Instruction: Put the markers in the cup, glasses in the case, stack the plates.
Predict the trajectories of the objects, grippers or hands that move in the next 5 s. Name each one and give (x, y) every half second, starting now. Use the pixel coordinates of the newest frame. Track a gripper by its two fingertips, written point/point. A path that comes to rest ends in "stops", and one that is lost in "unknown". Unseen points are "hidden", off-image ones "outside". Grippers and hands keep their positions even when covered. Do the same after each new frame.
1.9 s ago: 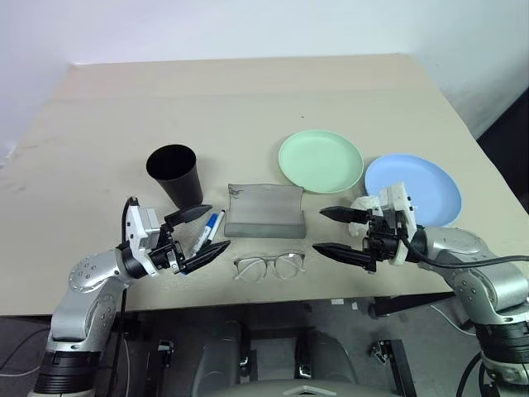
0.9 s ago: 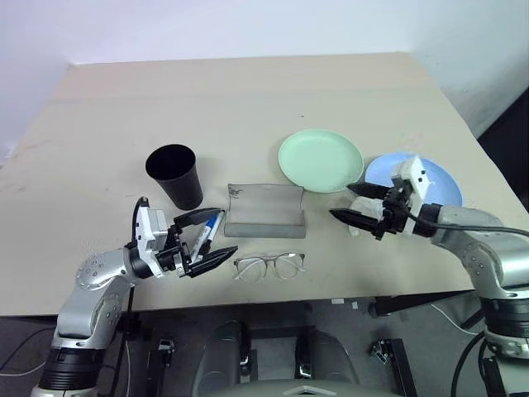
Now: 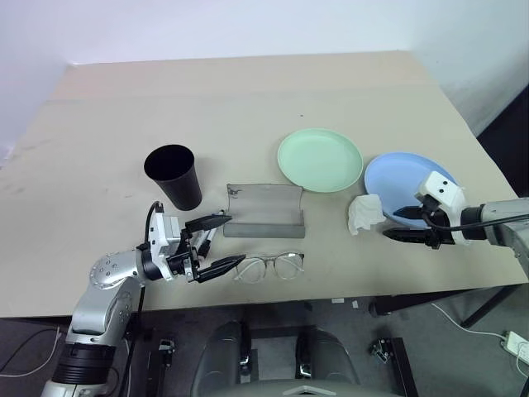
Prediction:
blue plate: (412, 189) (408, 187) (419, 122) (322, 121) (309, 146) (309, 153) stops
crumpled white tissue: (365, 213) (365, 213) (360, 211) (360, 211) (360, 211) (360, 211) (360, 211) (358, 211) (356, 206) (355, 201) (348, 159)
left gripper: (232, 218)/(246, 256) (232, 217)/(246, 254) (234, 215)/(248, 254) (235, 214)/(250, 252) (235, 214)/(250, 254) (236, 212)/(252, 251) (232, 209)/(249, 247) (224, 208)/(243, 246) (219, 208)/(239, 245) (216, 208)/(236, 244) (213, 208)/(234, 243)
right gripper: (393, 213)/(382, 232) (394, 213)/(391, 218) (408, 146)/(403, 151) (317, 141)/(313, 146) (307, 165)/(304, 171) (306, 176)/(303, 181) (306, 174)/(301, 194) (341, 172)/(331, 196) (349, 178)/(341, 195) (348, 184)/(344, 195) (346, 150)/(344, 156)

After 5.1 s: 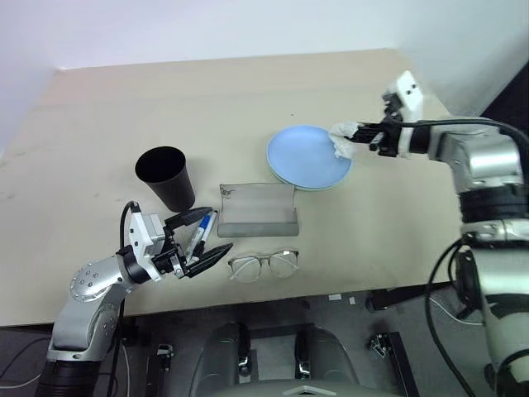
crumpled white tissue: (345, 139) (321, 148) (314, 151) (312, 152) (312, 152) (312, 152) (312, 152) hidden hidden hidden hidden
eyeglasses: (265, 265) (265, 265) (265, 265) (265, 265) (265, 265) (265, 265) (265, 265) (261, 254) (255, 235) (250, 214) (251, 214)
left gripper: (212, 208)/(234, 243) (209, 210)/(230, 244) (207, 208)/(229, 243) (199, 211)/(222, 246) (188, 218)/(209, 253) (186, 222)/(208, 257) (195, 219)/(217, 255) (198, 219)/(221, 255) (199, 220)/(221, 256) (199, 221)/(222, 256) (201, 217)/(225, 253)
right gripper: (345, 131)/(344, 137) (321, 138)/(316, 148) (317, 129)/(306, 151) (298, 162)/(293, 190) (264, 219)/(271, 248) (258, 246)/(269, 276) (263, 256)/(272, 279) (261, 248)/(266, 261) (255, 228)/(258, 237) (249, 208)/(250, 213) (250, 209)/(252, 215)

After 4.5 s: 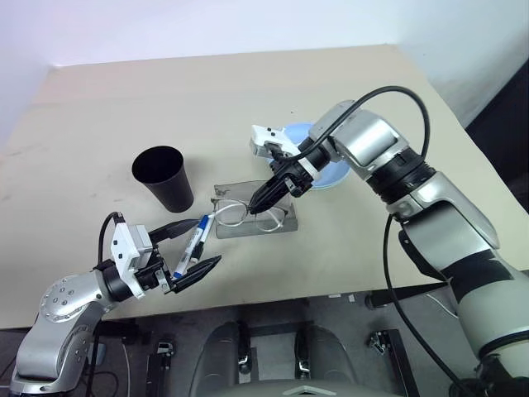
grey glasses case: (255, 208) (252, 208) (250, 208) (250, 208) (253, 211) (254, 212) (254, 212) (254, 212) (253, 215) (252, 220) (252, 224)
left gripper: (199, 221)/(222, 256) (201, 217)/(225, 253) (203, 214)/(229, 250) (203, 213)/(230, 249) (207, 215)/(234, 251) (206, 211)/(231, 247) (184, 217)/(209, 249) (177, 224)/(200, 256) (178, 227)/(202, 259) (172, 218)/(199, 250) (165, 209)/(194, 239)
right gripper: (249, 208)/(250, 213) (250, 209)/(252, 215) (252, 211)/(253, 216) (253, 214)/(253, 219) (253, 209)/(258, 225) (249, 195)/(254, 212) (249, 164)/(249, 172) (255, 162)/(255, 165) (259, 185)/(257, 190) (255, 206)/(254, 211) (250, 215)/(250, 219)

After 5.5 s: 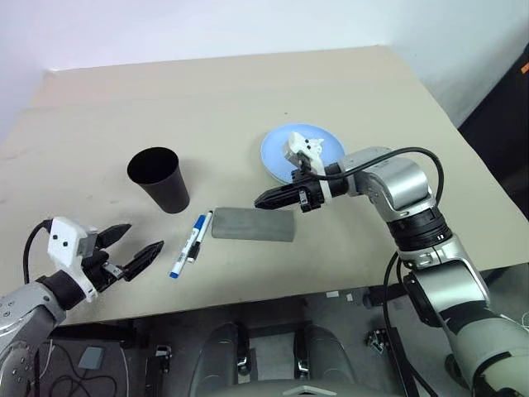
blue-capped marker: (187, 246) (187, 246) (183, 245) (179, 243) (176, 239) (181, 212) (195, 146) (152, 35) (126, 53) (133, 71) (155, 159)
left gripper: (131, 224)/(164, 241) (149, 237)/(179, 255) (157, 242)/(177, 255) (165, 248)/(176, 255) (169, 246)/(173, 251) (173, 222)/(177, 226) (187, 164)/(193, 170) (150, 57)/(162, 60) (128, 79)/(140, 81) (136, 94)/(146, 97) (121, 100)/(157, 109)
right gripper: (255, 202)/(255, 206) (259, 191)/(260, 194) (263, 188)/(264, 191) (268, 184)/(268, 187) (272, 181)/(272, 184) (276, 175)/(276, 178) (282, 166)/(282, 170) (283, 165)/(283, 168) (286, 163)/(287, 166) stops

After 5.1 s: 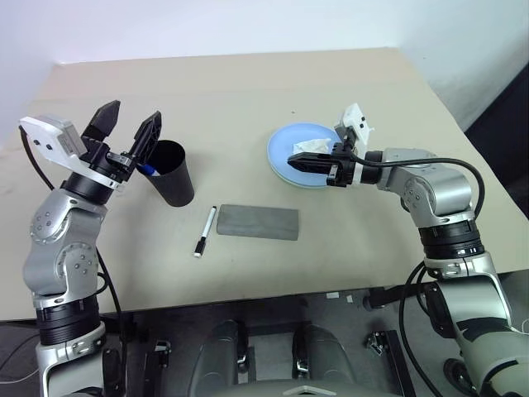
blue-capped marker: (160, 177) (168, 169) stops
black-capped marker: (205, 232) (205, 232) (205, 232) (205, 232) (205, 232) (205, 232) (205, 231) (203, 230) (197, 226) (186, 198) (163, 135)
left gripper: (118, 101)/(159, 112) (114, 124)/(153, 143) (141, 189)/(177, 209) (164, 208)/(196, 224) (172, 212)/(203, 226) (180, 222)/(208, 238) (186, 231)/(208, 248) (192, 239)/(198, 243) (184, 236)/(188, 241) (173, 211)/(177, 216) (159, 156)/(166, 160)
right gripper: (288, 159)/(288, 162) (290, 160)/(290, 163) (292, 144)/(291, 152) (295, 135)/(290, 159) (298, 139)/(291, 161) (301, 141)/(292, 162) (303, 141)/(293, 162) (305, 142)/(295, 161) (306, 141)/(297, 160) (304, 136)/(295, 155) (303, 134)/(295, 154)

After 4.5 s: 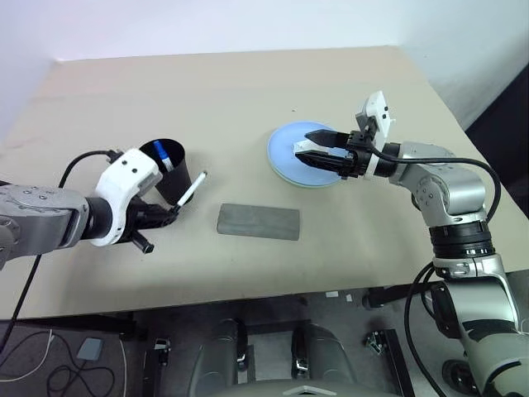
crumpled white tissue: (311, 150) (311, 150) (311, 150) (311, 150) (311, 150) (311, 150) (311, 150) (310, 149) (307, 148) (303, 147) (300, 146)
blue-capped marker: (169, 168) (169, 168) (169, 168) (169, 168) (169, 168) (169, 168) (168, 168) (166, 168) (163, 169) (159, 170) (156, 171)
black-capped marker: (186, 198) (163, 135) (141, 72) (138, 78) (156, 121) (176, 172) (176, 172) (173, 173) (171, 174) (168, 175) (165, 175)
left gripper: (173, 211)/(177, 216) (159, 156)/(166, 160) (145, 100)/(154, 105) (143, 103)/(153, 107) (137, 104)/(160, 109) (110, 94)/(152, 101) (47, 80)/(94, 89) (45, 139)/(86, 147) (72, 168)/(109, 179) (79, 171)/(116, 183) (88, 177)/(126, 190)
right gripper: (304, 136)/(295, 155) (303, 134)/(295, 154) (303, 132)/(296, 152) (301, 132)/(298, 156) (301, 136)/(297, 160) (300, 136)/(296, 161) (294, 137)/(290, 161) (266, 144)/(259, 165) (223, 163)/(213, 179) (212, 170)/(205, 187) (201, 172)/(195, 189)

